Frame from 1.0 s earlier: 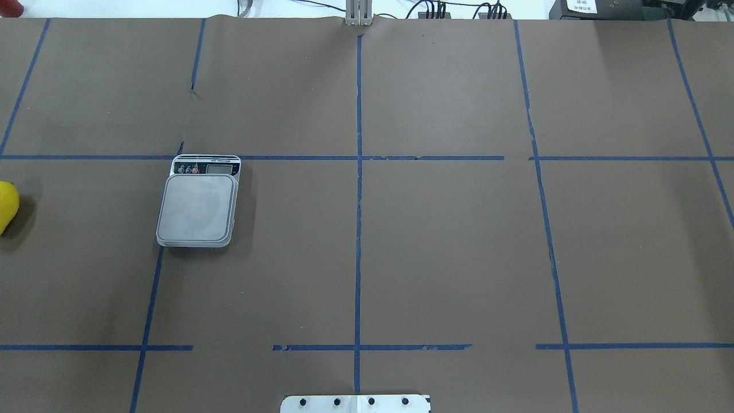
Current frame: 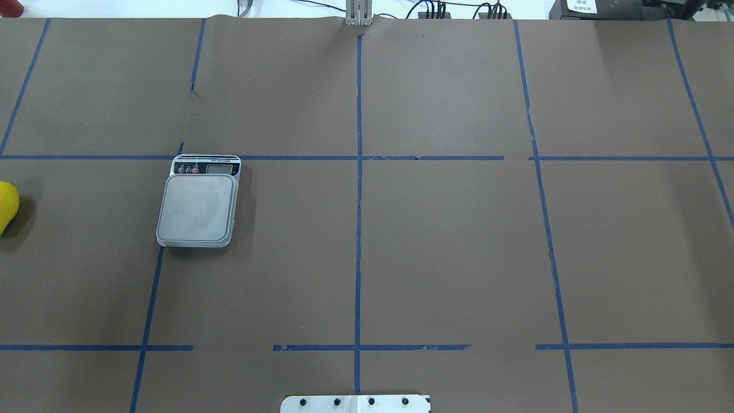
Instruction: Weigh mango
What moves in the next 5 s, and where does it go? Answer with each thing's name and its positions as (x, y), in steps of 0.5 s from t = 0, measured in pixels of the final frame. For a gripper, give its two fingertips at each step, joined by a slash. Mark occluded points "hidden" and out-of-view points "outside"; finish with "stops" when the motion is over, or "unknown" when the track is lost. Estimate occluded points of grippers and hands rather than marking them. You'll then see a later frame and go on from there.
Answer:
yellow mango: (3, 208) (3, 208) (3, 208) (3, 208) (3, 208) (3, 208) (3, 208) (3, 208) (51, 186) (133, 195) (186, 201)
black robot gripper: outside outside outside outside outside (13, 209)/(0, 210) (14, 213)/(0, 213) (14, 213)/(0, 213) (69, 188)/(31, 188) (151, 195)/(115, 195) (203, 199)/(167, 200)

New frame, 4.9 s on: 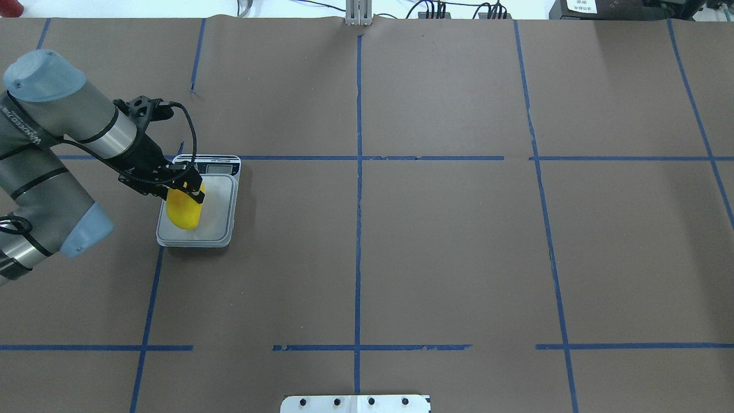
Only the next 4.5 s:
black robot gripper: (203, 198)/(167, 200) (206, 200)/(167, 202) (185, 188)/(144, 192) (136, 179)/(95, 185) outside outside outside outside outside outside

